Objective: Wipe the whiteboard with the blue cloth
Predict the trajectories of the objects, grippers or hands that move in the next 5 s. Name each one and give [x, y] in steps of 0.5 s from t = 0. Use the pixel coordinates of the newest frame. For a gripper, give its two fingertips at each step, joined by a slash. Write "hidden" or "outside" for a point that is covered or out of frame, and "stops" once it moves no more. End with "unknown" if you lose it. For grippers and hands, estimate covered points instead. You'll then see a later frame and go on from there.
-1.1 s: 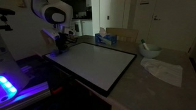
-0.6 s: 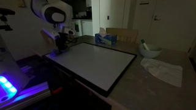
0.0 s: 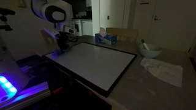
blue cloth: [62, 51] [68, 51] [72, 52] [75, 53] [78, 55] [82, 57] [88, 60] [89, 60] [93, 64] [101, 69] [114, 78]
gripper: [63, 53]/[62, 52] [70, 54]/[69, 53] [71, 55]/[71, 54] [75, 56]/[74, 55] [77, 57]/[77, 57] [82, 59]/[81, 59] [88, 62]/[87, 62] [89, 62]/[88, 62] [93, 66]/[92, 66] [100, 71]/[99, 70] [111, 77]/[110, 77]

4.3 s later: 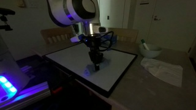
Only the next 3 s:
blue cloth: [97, 67] [109, 75] [122, 84] [128, 80] [113, 73] [110, 74] [110, 74]
gripper: [97, 69]/[96, 69] [107, 75]/[106, 74] [122, 84]/[121, 84] [131, 80]/[129, 79] [110, 72]/[108, 72] [107, 73]/[105, 73] [107, 73]/[105, 73]

